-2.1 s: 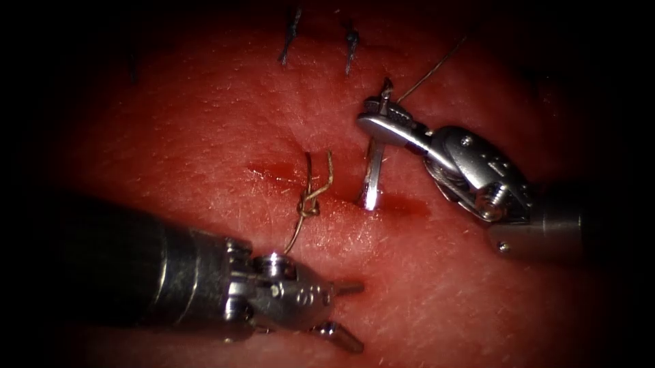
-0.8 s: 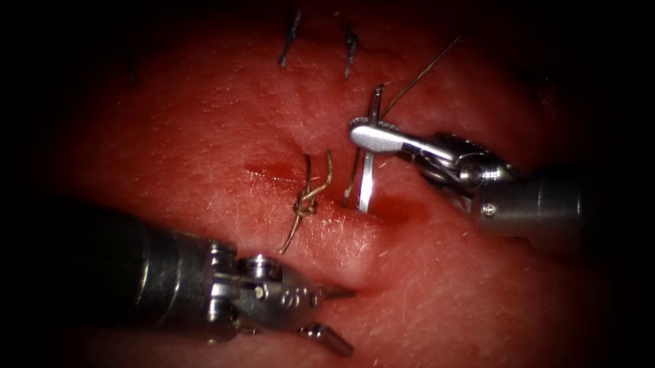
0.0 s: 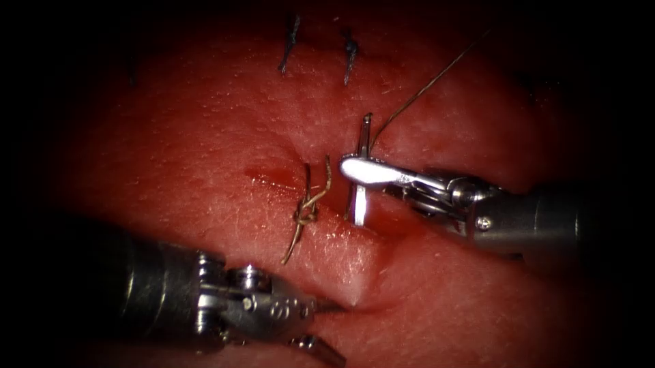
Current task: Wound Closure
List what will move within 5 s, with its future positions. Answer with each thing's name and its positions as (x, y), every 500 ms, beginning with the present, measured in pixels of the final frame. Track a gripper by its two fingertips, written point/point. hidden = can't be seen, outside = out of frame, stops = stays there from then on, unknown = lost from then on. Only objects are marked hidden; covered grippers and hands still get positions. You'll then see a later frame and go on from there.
curved metal suture needle: (360, 213) (355, 247) (360, 230) (357, 243) (349, 276) (309, 315) (269, 329) (223, 325) (168, 254) (165, 154) (157, 87)
tan suture thread: (396, 113) (420, 111) (418, 108) (418, 116) (419, 132) (417, 144) (402, 139) (384, 145) (356, 183) (358, 182) (345, 150)
left gripper: (346, 309)/(345, 364) (348, 296)/(343, 354) (350, 277)/(338, 347) (358, 275)/(346, 336) (369, 286)/(364, 322) (340, 320)/(333, 346) (305, 338)/(295, 367) (270, 330)/(258, 367) (209, 248)/(198, 295) (140, 147)/(136, 186) (102, 86)/(102, 116)
right gripper: (343, 159)/(342, 167) (334, 199)/(335, 204) (380, 179)/(393, 195) (401, 182)/(417, 201) (405, 200)/(419, 217) (403, 216)/(410, 249) (370, 230)/(374, 289) (339, 244)/(340, 279) (333, 284)/(332, 298) (336, 291)/(335, 347) (349, 256)/(342, 332)

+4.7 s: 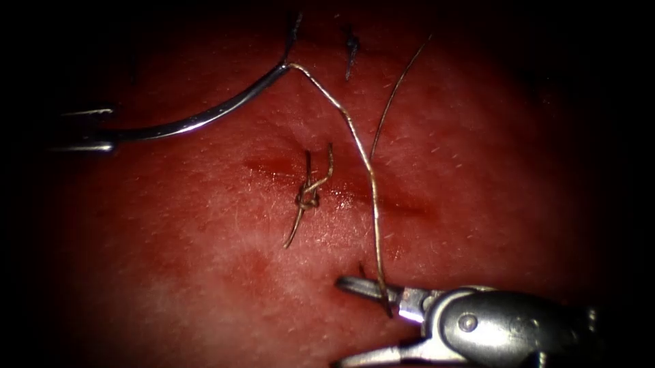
curved metal suture needle: (177, 118) (143, 67) (152, 70) (166, 78) (146, 62) (157, 67) (167, 72) (182, 80) stops
tan suture thread: (368, 169) (330, 138) (346, 148) (330, 194) (384, 174) (404, 164) (425, 153) (425, 175) (430, 176) (436, 173) (438, 171)
left gripper: (113, 113)/(113, 146) (94, 67)/(94, 96) (98, 72)/(99, 99) (115, 78)/(118, 103) (93, 52)/(95, 79) (104, 58)/(107, 84) (115, 63)/(119, 89) (128, 73)/(132, 99) stops
right gripper: (338, 281)/(336, 364) (356, 239)/(347, 311) (360, 292)/(358, 307) outside (357, 280)/(349, 359) (357, 286)/(352, 333) (357, 292)/(355, 307) outside outside (365, 245)/(353, 301) (351, 272)/(348, 285)

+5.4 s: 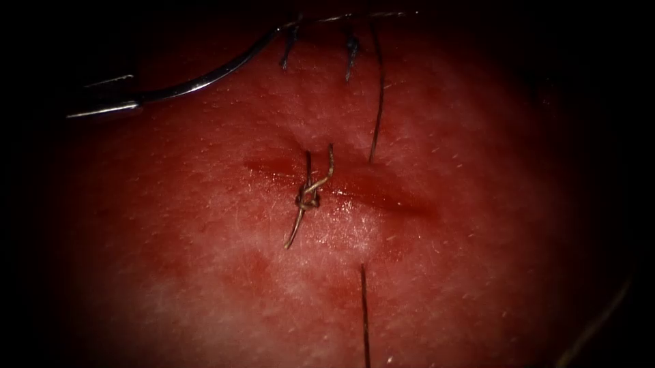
right gripper: outside outside (350, 259)/(335, 323) (340, 275)/(337, 288) (347, 268)/(339, 298) (354, 261)/(342, 307) (361, 254)/(345, 317) (357, 312)/(349, 345) (359, 342)/(354, 363) (369, 327)/(359, 365) (379, 312)/(363, 367)

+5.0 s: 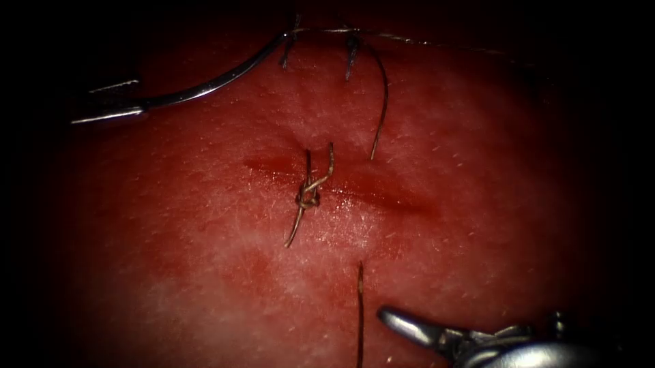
tan suture thread: (425, 184) (425, 184) (425, 184) (423, 186) (423, 192) (425, 194) (425, 194) (425, 194) (425, 194) (421, 195) (393, 209)
left gripper: (137, 83)/(142, 111) (137, 83)/(142, 111) (137, 83)/(142, 111) (137, 83)/(142, 111) (138, 83)/(142, 112) (138, 83)/(143, 112) (141, 85)/(146, 113) (144, 86)/(149, 114) (143, 86)/(148, 114) (156, 82)/(162, 111) (234, 66)/(252, 105)
right gripper: (379, 312)/(363, 367) (368, 239)/(351, 300) (342, 245)/(328, 306) (333, 327)/(329, 349) outside (450, 298)/(428, 367) (440, 219)/(419, 272) (417, 114)/(399, 144) (379, 117)/(371, 134) (394, 103)/(387, 120) (409, 92)/(389, 128)

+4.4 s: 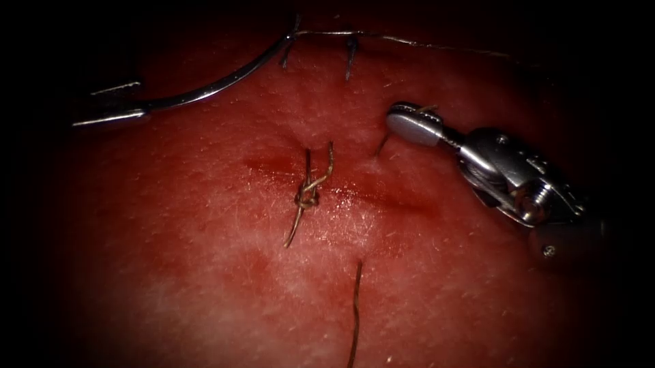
tan suture thread: (427, 192) (399, 206) (373, 219) (377, 217) (380, 210) (381, 209) (379, 209) (367, 212) (368, 210) (372, 213) (389, 230)
left gripper: (140, 85)/(144, 112) (219, 69)/(234, 106) (287, 53)/(315, 101) (292, 126)/(317, 196) (351, 265)/(351, 339) (439, 320)/(437, 367) outside (420, 346)/(416, 366) (382, 335)/(377, 358) (383, 327)/(376, 356) (402, 304)/(382, 367)
right gripper: (391, 105)/(387, 119) (406, 94)/(388, 127) (422, 85)/(391, 136) (450, 101)/(420, 154) (483, 111)/(455, 166) (487, 127)/(458, 190) (484, 132)/(456, 196) (441, 174)/(422, 247) (325, 237)/(324, 303) (283, 287)/(284, 302) (344, 223)/(342, 239)

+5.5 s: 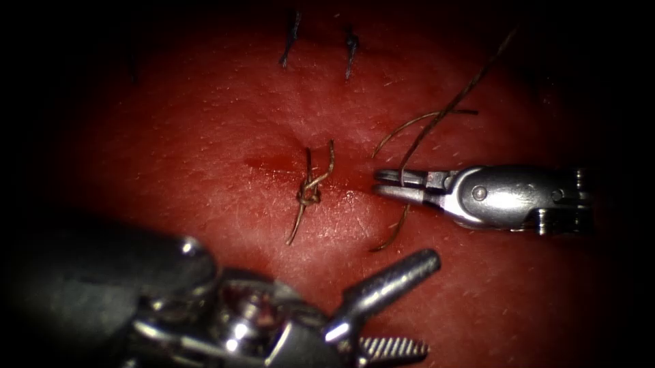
tan suture thread: (414, 156) (407, 153) (399, 148) (394, 151) (347, 180) (365, 180) (391, 195) (414, 215) (427, 165) (435, 213) (435, 225)
left gripper: (437, 257)/(428, 350) (352, 40)/(455, 226) (496, 0)/(555, 90) (522, 0)/(532, 20) (333, 48)/(340, 66) (288, 67)/(295, 84) (308, 106)/(315, 125) (336, 151)/(343, 172) (291, 67)/(342, 231) (318, 52)/(376, 180) (311, 125)/(316, 148)
right gripper: (376, 175)/(374, 189) (368, 180)/(367, 194) (358, 186)/(357, 197) (354, 188)/(354, 199) (393, 242)/(392, 257) (422, 221)/(412, 288) (370, 180)/(355, 256) (299, 138)/(278, 210) (325, 162)/(322, 179) (328, 170)/(325, 186) (338, 170)/(337, 187)

